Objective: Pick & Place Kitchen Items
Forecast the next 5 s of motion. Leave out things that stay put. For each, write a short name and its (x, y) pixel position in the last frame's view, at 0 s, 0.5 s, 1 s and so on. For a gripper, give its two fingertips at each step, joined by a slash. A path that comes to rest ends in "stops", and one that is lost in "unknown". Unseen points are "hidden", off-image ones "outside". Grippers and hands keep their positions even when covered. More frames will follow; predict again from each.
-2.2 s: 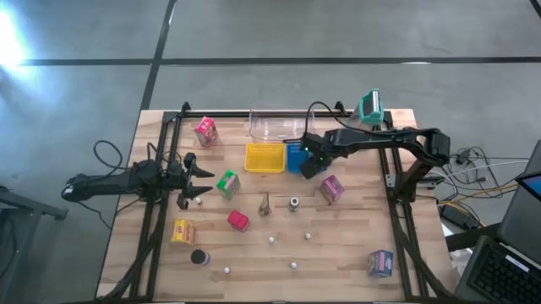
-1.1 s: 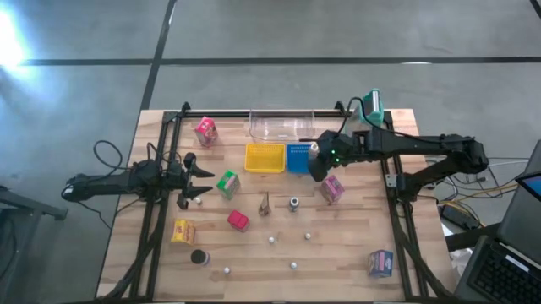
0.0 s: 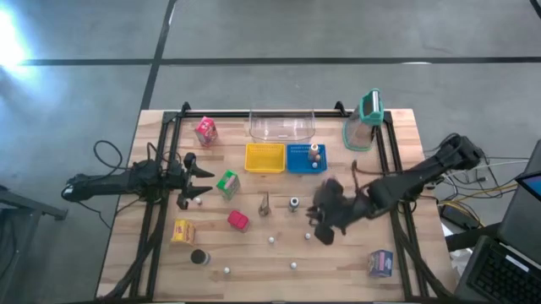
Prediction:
robot's right gripper: (307, 215)/(307, 212) (306, 235)/(308, 229) (308, 237)/(311, 230) (308, 240)/(311, 232) (307, 241)/(310, 230) (308, 239)/(311, 231) (306, 240)/(309, 232) (306, 239)/(308, 233) (307, 238)/(308, 234) (305, 237)/(306, 234) (306, 199)/(307, 196)

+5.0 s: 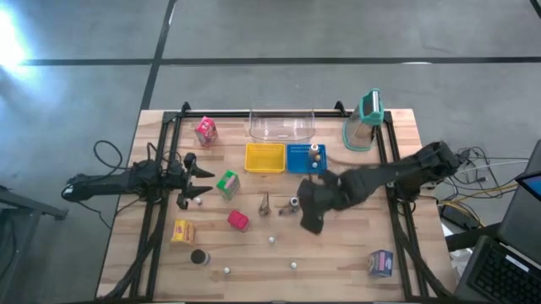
robot's right gripper: (306, 203)/(307, 199) (304, 166)/(307, 164) (302, 163)/(305, 161) (306, 162)/(309, 160) (307, 166)/(310, 164) (307, 167)/(310, 165) (306, 166)/(310, 164) (306, 167)/(309, 164) (303, 166)/(308, 162) (301, 162)/(304, 160) (300, 170)/(302, 168)

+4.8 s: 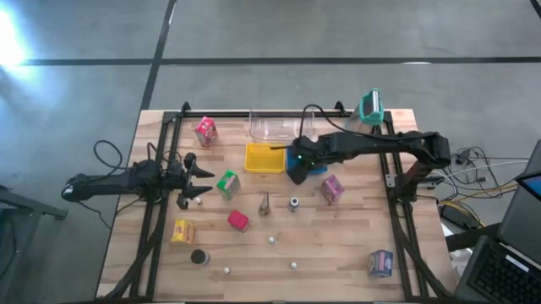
robot's right gripper: (300, 165)/(302, 163) (301, 187)/(303, 185) (306, 210)/(307, 209) (314, 228)/(314, 227) (305, 257)/(305, 254) (296, 265)/(296, 258) stops

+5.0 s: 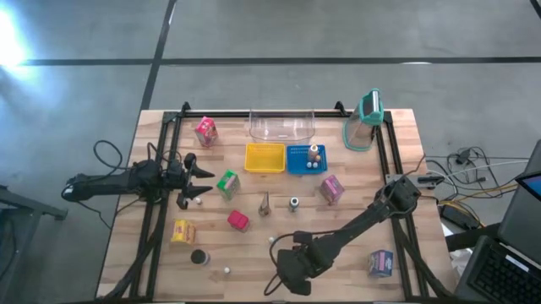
robot's right gripper: (294, 268)/(294, 262) (293, 267)/(293, 263) (292, 267)/(293, 264) (295, 264)/(295, 260) (304, 224)/(305, 220) (298, 172)/(299, 169) (300, 160)/(303, 158) (298, 159)/(300, 158) (298, 163)/(301, 161) (299, 164)/(301, 162) (298, 168)/(300, 166)

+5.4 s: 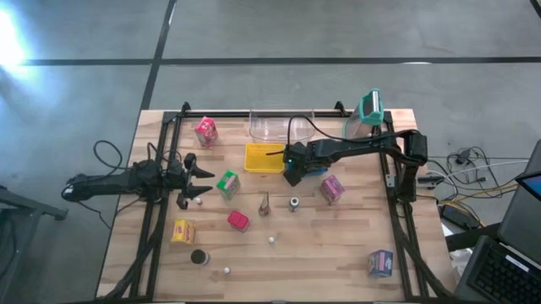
robot's right gripper: (298, 168)/(301, 165) (297, 168)/(302, 164) (295, 163)/(299, 160) (291, 179)/(293, 175) (287, 181)/(288, 178) (279, 223)/(279, 220) (273, 249)/(273, 244) (286, 238)/(287, 231) (320, 218)/(320, 218) (354, 191)/(354, 191) (374, 165)/(374, 165)

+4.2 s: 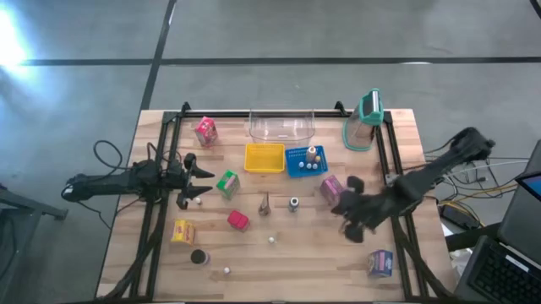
robot's left gripper: (216, 178)/(214, 189) (216, 178)/(214, 189) (216, 175)/(215, 186) (216, 173)/(215, 185) (217, 175)/(216, 187) (233, 189)/(230, 201) (248, 193)/(245, 204) stops
robot's right gripper: (332, 210)/(332, 210) (364, 181)/(364, 181) (381, 160)/(381, 160) (384, 160)/(384, 160) (385, 159)/(385, 159) (385, 159)/(385, 159) (379, 184)/(379, 184) (368, 164)/(368, 164) (356, 162)/(356, 162) (376, 157)/(376, 157) (384, 153)/(384, 153)

